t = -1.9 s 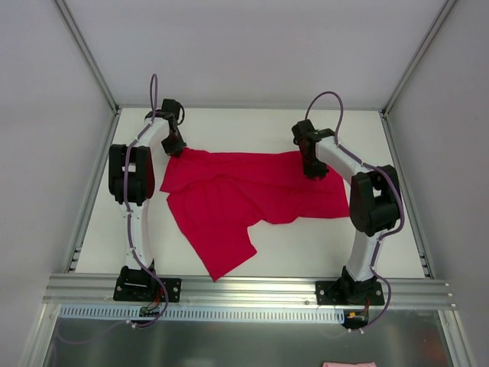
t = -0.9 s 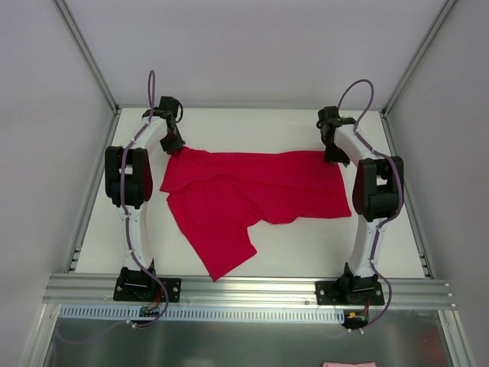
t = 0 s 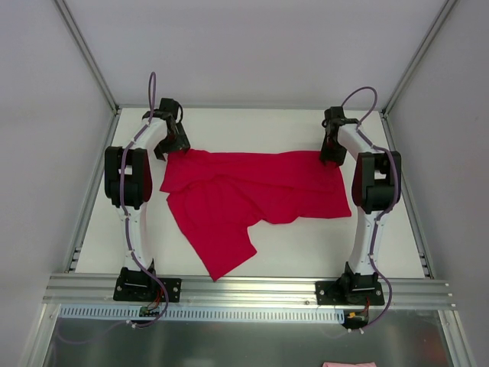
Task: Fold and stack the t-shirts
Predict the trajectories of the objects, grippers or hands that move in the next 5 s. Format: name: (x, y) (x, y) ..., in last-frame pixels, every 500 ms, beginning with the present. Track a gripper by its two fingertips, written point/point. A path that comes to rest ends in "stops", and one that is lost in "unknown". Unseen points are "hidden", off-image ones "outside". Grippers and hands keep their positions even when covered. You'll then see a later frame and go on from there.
robot's left gripper: (166, 159)/(183, 153) (165, 160)/(183, 153) (164, 159)/(183, 153) (163, 158)/(183, 151) (157, 163)/(180, 153) (172, 201)/(192, 191) (202, 203)/(206, 202) (193, 212)/(193, 212) (192, 214)/(193, 214) (181, 216)/(182, 216) (172, 217)/(172, 216)
robot's right gripper: (327, 164)/(335, 166) (328, 163)/(328, 163) (325, 155)/(332, 157) (325, 176)/(335, 178) (332, 173)/(343, 176) (327, 185)/(339, 187) (329, 184)/(341, 186) (336, 167)/(349, 169) (341, 163)/(354, 166) (340, 165)/(354, 168) (339, 172)/(353, 174)

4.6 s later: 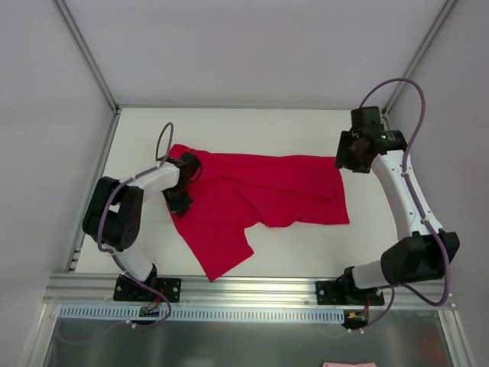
robot's left gripper: (179, 217)/(179, 216) (172, 214)/(173, 214) (199, 206)/(199, 205) (199, 221)/(199, 221) (190, 222)/(191, 222) (183, 222)/(191, 218) (174, 196)/(197, 182) (167, 192)/(184, 182) (164, 189)/(179, 180) (165, 192)/(178, 184) (170, 186)/(171, 185)
robot's right gripper: (340, 167)/(354, 169) (339, 172)/(353, 174) (337, 174)/(350, 177) (335, 173)/(348, 176) (334, 171)/(348, 174) (329, 171)/(353, 176) (321, 188)/(333, 191) (321, 202)/(327, 203) (321, 203)/(326, 205) (322, 208)/(327, 210) (322, 212)/(326, 214)

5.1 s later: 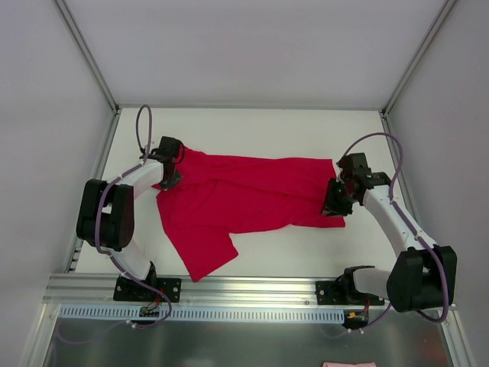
robot's left gripper: (170, 186)/(171, 185) (170, 184)/(170, 184) (170, 179)/(171, 179) (168, 180)/(172, 178) (163, 184)/(176, 177) (163, 189)/(176, 181) (170, 188)/(172, 187) (171, 188)/(171, 188) (171, 181)/(172, 181) stops
robot's right gripper: (321, 213)/(326, 214) (320, 208)/(330, 211) (324, 190)/(333, 194) (323, 192)/(333, 195) (323, 194)/(332, 197) (322, 197)/(331, 200) (321, 197)/(330, 200) (322, 196)/(322, 196) (309, 181)/(317, 183) (310, 188)/(322, 190) (321, 210)/(335, 212)

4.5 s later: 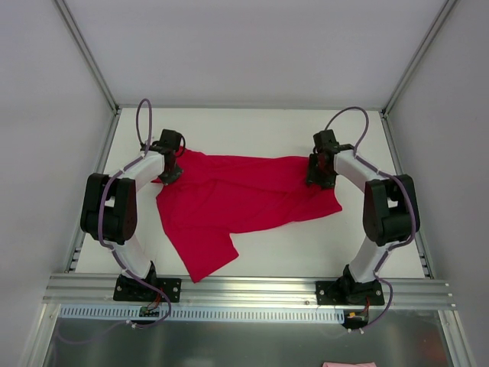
robot's right gripper: (310, 186)/(321, 188) (321, 209)/(334, 212) (325, 209)/(338, 211) (323, 203)/(336, 205) (322, 217)/(335, 218) (327, 216)/(340, 216) (319, 200)/(329, 201) (319, 199)/(329, 200) (322, 192)/(331, 193) (318, 189)/(328, 191) (319, 182)/(329, 184)

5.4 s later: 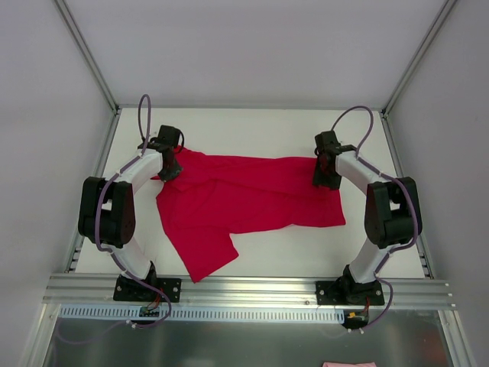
red t-shirt: (236, 200) (236, 200) (236, 200) (237, 198) (239, 195) (241, 192) (241, 190) (241, 191) (239, 195) stops
robot's left gripper: (171, 179)/(171, 178) (171, 179)/(171, 178) (171, 180)/(172, 179) (172, 164)/(172, 164) (168, 155)/(168, 155) (166, 146)/(167, 146) (169, 142)/(170, 142) (171, 148)/(171, 148) (175, 168)/(175, 168) (181, 177)/(182, 176) (182, 176)/(183, 176)
robot's right gripper: (320, 187)/(329, 189) (319, 194)/(328, 196) (322, 195)/(322, 195) (326, 147)/(326, 147) (328, 149)/(328, 149) (328, 129)/(328, 129) (333, 120)/(333, 120) (326, 126)/(326, 126) (325, 133)/(325, 133) (328, 148)/(328, 148) (331, 142)/(331, 142)

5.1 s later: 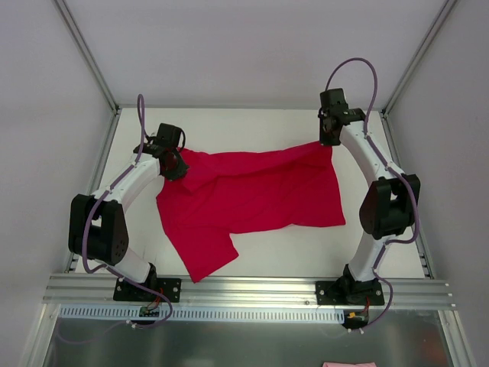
robot's left gripper: (182, 176)/(183, 176) (182, 178)/(182, 178) (180, 179)/(181, 179) (185, 182)/(185, 182) (178, 191)/(197, 181) (193, 175)/(193, 175) (196, 169)/(196, 169) (192, 169)/(192, 169) (180, 163)/(181, 163) (186, 158)/(187, 157) (188, 184)/(189, 183)
robot's right gripper: (331, 144)/(331, 144) (331, 172)/(331, 172) (335, 179)/(335, 179) (337, 175)/(337, 175) (329, 176)/(350, 174) (328, 165)/(328, 165) (308, 162)/(308, 162) (303, 162)/(303, 162) (307, 154)/(307, 154) (317, 149)/(317, 149) (320, 145)/(320, 145)

